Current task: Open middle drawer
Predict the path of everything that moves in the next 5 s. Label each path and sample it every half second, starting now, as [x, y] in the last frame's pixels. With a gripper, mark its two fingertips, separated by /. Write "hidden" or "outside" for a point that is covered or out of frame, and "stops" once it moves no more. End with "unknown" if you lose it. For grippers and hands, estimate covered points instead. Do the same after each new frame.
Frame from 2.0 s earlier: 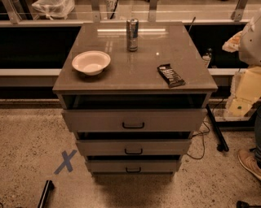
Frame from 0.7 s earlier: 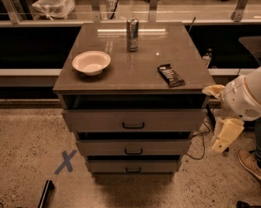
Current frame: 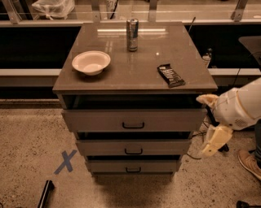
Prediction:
white robot gripper with yellow fingers: [197, 99]/[199, 156] [186, 114]/[184, 167] [183, 116]/[183, 169] [178, 122]/[179, 174] [169, 133]/[170, 183] [170, 133]/[166, 182] [167, 135]/[162, 182] [164, 137]/[160, 182] [161, 139]/[159, 181] [163, 136]/[161, 176] [163, 136]/[161, 168]

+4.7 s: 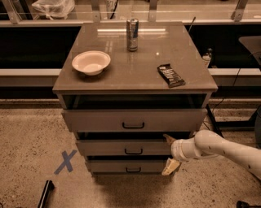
white robot gripper with yellow fingers: [164, 135]/[162, 174] [162, 136]/[160, 165] [161, 139]/[160, 162] [158, 146]/[158, 166] [157, 149]/[158, 169] [157, 147]/[160, 175] [159, 142]/[164, 183] [162, 137]/[165, 184] [161, 136]/[164, 183] [158, 138]/[162, 183] [156, 140]/[160, 183]

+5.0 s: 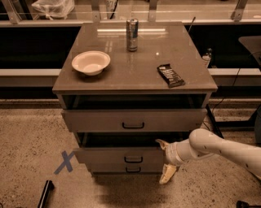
grey drawer with black handle: [133, 150] [133, 150] [133, 151] [133, 156] [133, 160] [133, 163] stops
white robot gripper with yellow fingers: [156, 140]/[160, 183] [155, 144]/[157, 175] [154, 148]/[155, 168] [153, 158]/[154, 176] [151, 165]/[156, 192] [151, 165]/[160, 204] [155, 156]/[162, 204] [161, 154]/[169, 204] [161, 154]/[168, 191] [159, 157]/[163, 173] [159, 157]/[159, 160]

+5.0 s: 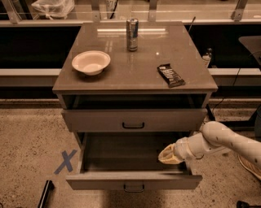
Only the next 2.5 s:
white robot gripper with yellow fingers: [159, 157]/[159, 160] [157, 161]/[158, 164] [156, 165]/[157, 167] [154, 168]/[155, 171] [152, 172]/[153, 175] [150, 176]/[151, 179]

